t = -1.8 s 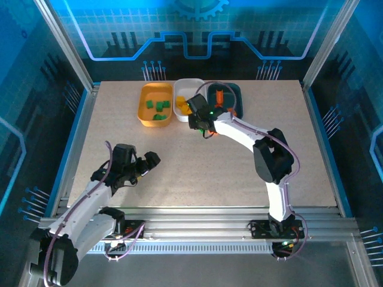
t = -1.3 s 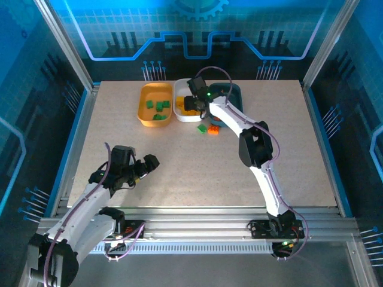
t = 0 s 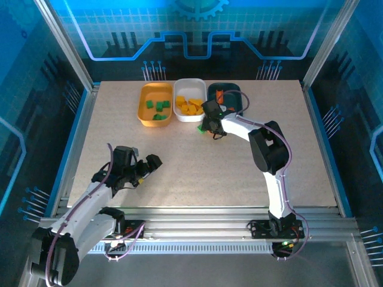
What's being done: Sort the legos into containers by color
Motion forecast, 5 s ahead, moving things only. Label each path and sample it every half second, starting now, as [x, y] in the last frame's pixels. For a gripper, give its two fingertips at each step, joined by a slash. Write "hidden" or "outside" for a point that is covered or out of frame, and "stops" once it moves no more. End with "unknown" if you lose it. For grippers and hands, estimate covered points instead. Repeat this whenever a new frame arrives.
orange lego brick: [213, 130] [213, 130] hidden hidden [229, 97] stops
robot's left gripper: [146, 175]/[160, 163] [147, 174]/[161, 162] [157, 170]/[173, 160] [176, 151]/[193, 143] [186, 138]/[202, 133] [191, 130]/[206, 127] [192, 133]/[206, 131] [192, 133]/[204, 131] [189, 137]/[202, 135] [192, 132]/[206, 128] [192, 133]/[203, 130]
robot's right gripper: [208, 126]/[220, 129] [211, 129]/[219, 130] [217, 111]/[226, 113] [220, 99]/[234, 103] [227, 131]/[242, 135] [242, 144]/[257, 150] [242, 144]/[256, 150] [239, 145]/[253, 151] stops

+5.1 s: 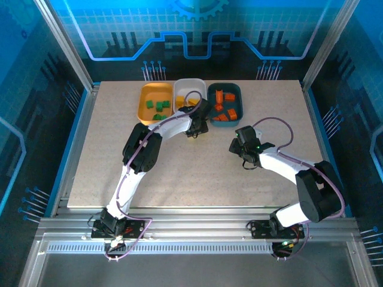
robot's left gripper: [192, 133]/[201, 130] [192, 133]/[199, 132] [188, 136]/[194, 136] [184, 134]/[191, 133] [148, 107]/[157, 103] [138, 114]/[157, 105] [149, 127]/[171, 123] [132, 135]/[153, 134] [128, 135]/[149, 136] [118, 133]/[138, 131] [119, 133]/[139, 131]
robot's right gripper: [236, 146]/[250, 152] [236, 146]/[249, 152] [236, 146]/[249, 152] [236, 146]/[249, 152] [235, 145]/[249, 152] [234, 141]/[248, 147] [218, 125]/[239, 126] [244, 119]/[267, 117] [248, 140]/[269, 136] [247, 135]/[267, 132] [246, 135]/[266, 132]

